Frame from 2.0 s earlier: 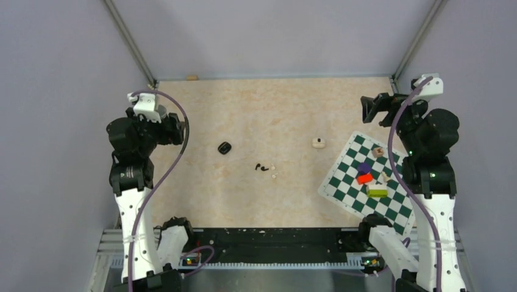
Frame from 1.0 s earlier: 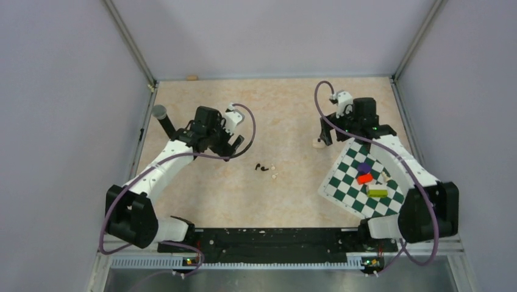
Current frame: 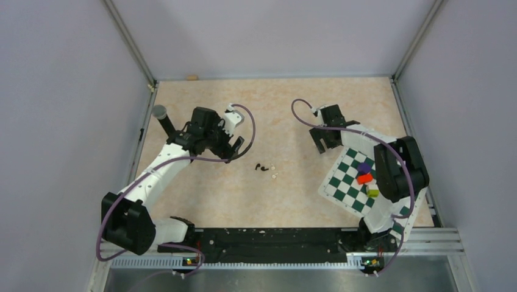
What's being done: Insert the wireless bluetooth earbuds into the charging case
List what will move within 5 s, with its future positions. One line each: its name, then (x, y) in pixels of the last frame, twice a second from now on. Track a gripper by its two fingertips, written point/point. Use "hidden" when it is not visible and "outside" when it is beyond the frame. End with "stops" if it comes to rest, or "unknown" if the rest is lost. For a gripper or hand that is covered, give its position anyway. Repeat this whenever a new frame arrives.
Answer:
cream charging case: (318, 143) (316, 140) (311, 141) (309, 141) (309, 141) (300, 146) hidden (296, 149) hidden hidden hidden
robot's right gripper: (324, 148)/(343, 139) (323, 139)/(342, 130) (311, 139)/(327, 131) (305, 139)/(320, 136) (305, 139)/(318, 137) (293, 147)/(304, 143) (290, 154)/(304, 146) (300, 153)/(315, 141) (299, 155)/(313, 142) (296, 157)/(309, 144) (299, 153)/(313, 140)

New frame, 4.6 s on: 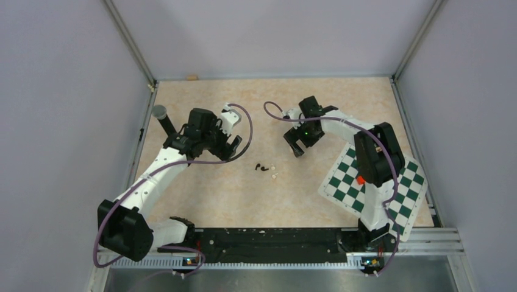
cream charging case: hidden hidden (296, 147) (290, 146) (284, 146) hidden hidden hidden hidden hidden hidden
robot's left gripper: (218, 138)/(235, 153) (219, 138)/(235, 153) (219, 138)/(235, 153) (219, 138)/(235, 153) (219, 138)/(235, 153) (219, 137)/(236, 151) (218, 134)/(236, 148) (248, 101)/(264, 112) (282, 117)/(294, 127) (285, 122)/(296, 130) (289, 126)/(296, 132)
robot's right gripper: (296, 156)/(310, 143) (298, 154)/(312, 142) (292, 147)/(304, 145) (285, 149)/(294, 145) (284, 154)/(295, 144) (287, 153)/(296, 144) (292, 153)/(298, 147) (301, 118)/(308, 109) (297, 129)/(303, 119) (295, 132)/(300, 122) (294, 134)/(300, 124)

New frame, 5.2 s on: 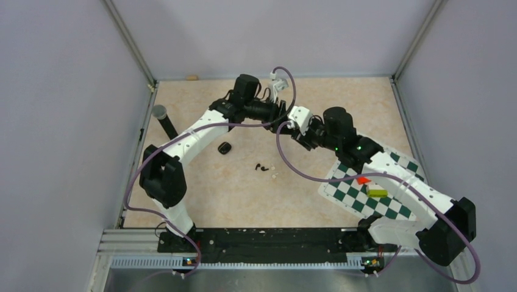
cream charging case: hidden hidden (290, 125) (281, 139) (280, 151) (280, 155) stops
robot's left gripper: (291, 129)/(296, 133) (292, 129)/(296, 131) (291, 131)/(293, 133) (272, 137)/(273, 141) (277, 152)/(277, 156) (279, 155)/(279, 159) (279, 156)/(279, 159) (279, 153)/(279, 157) (279, 153)/(279, 157) (280, 154)/(280, 158) (280, 150)/(280, 161)
robot's right gripper: (294, 135)/(300, 125) (293, 133)/(299, 123) (288, 141)/(301, 117) (289, 153)/(293, 132) (284, 161)/(283, 146) (283, 159)/(282, 149) (283, 158)/(282, 150) (283, 162)/(282, 155) (285, 159)/(284, 149) stops

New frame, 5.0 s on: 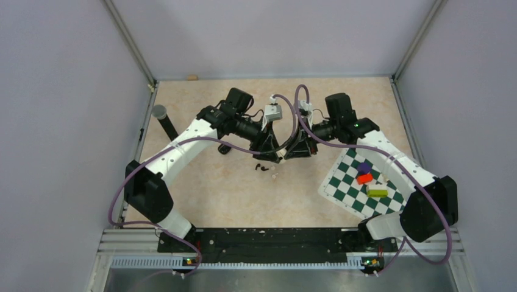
cream charging case: (281, 156) (280, 148) (281, 147) (281, 146) (278, 143) (264, 142) (241, 143) (232, 147) (232, 150) stops
robot's left gripper: (280, 150)/(280, 161) (280, 147)/(281, 160) (282, 149)/(282, 153) (281, 149)/(282, 153) (280, 151)/(281, 156) (255, 123)/(256, 128) (241, 144)/(242, 150) (233, 147)/(234, 153) (234, 151)/(234, 157) stops
robot's right gripper: (284, 155)/(284, 152) (284, 148)/(284, 145) (284, 146)/(284, 143) (284, 146)/(285, 141) (289, 144)/(292, 134) (290, 134)/(298, 113) (276, 160)/(283, 145) (275, 166)/(280, 155) (272, 168)/(279, 156) (275, 165)/(283, 153) (277, 159)/(284, 151)

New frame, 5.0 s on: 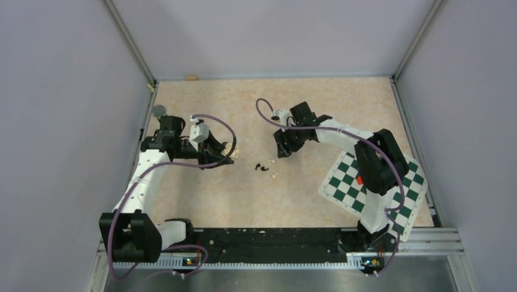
cream charging case: (232, 152) (233, 155) (233, 156) (232, 156) (231, 156) (232, 139) (243, 133) (256, 135) (266, 137) hidden hidden
robot's left gripper: (234, 154)/(234, 160) (234, 156)/(234, 162) (234, 157)/(234, 163) (234, 157)/(234, 163) (234, 157)/(234, 164) (234, 140)/(234, 146) (241, 136)/(242, 140) (262, 135)/(263, 140) (270, 137)/(271, 143) stops
robot's right gripper: (278, 157)/(285, 151) (273, 164)/(278, 161) (269, 164)/(274, 162) (268, 163)/(273, 161) (269, 161)/(271, 160) (279, 133)/(281, 132) (294, 109)/(296, 108) (291, 103)/(292, 100) (275, 127)/(276, 124) (270, 134)/(271, 132) (266, 134)/(267, 131)

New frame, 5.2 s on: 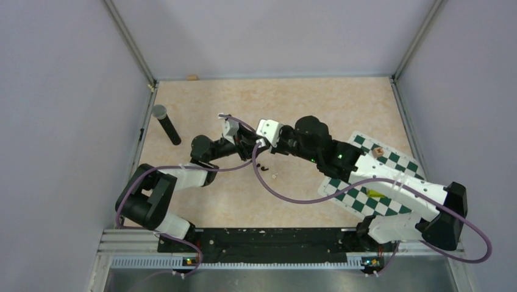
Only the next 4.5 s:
cream charging case: hidden hidden hidden hidden hidden hidden hidden (263, 136) (247, 122) (225, 110)
white earbud: hidden hidden hidden hidden hidden hidden hidden (265, 138) (250, 123) (228, 111)
robot's left gripper: (271, 139)/(272, 144) (271, 140)/(272, 145) (271, 140)/(272, 145) (271, 140)/(272, 145) (270, 140)/(272, 145) (271, 140)/(272, 145) (270, 141)/(271, 146) (267, 138)/(268, 144) (254, 125)/(255, 130) (230, 111)/(233, 116)
robot's right gripper: (265, 135)/(266, 132) (265, 134)/(266, 131) (265, 133)/(266, 131) (266, 133)/(267, 130) (266, 135)/(267, 132) (265, 136)/(266, 133) (262, 144)/(268, 126) (273, 131)/(287, 103) (273, 128)/(288, 102) (287, 168)/(291, 145)

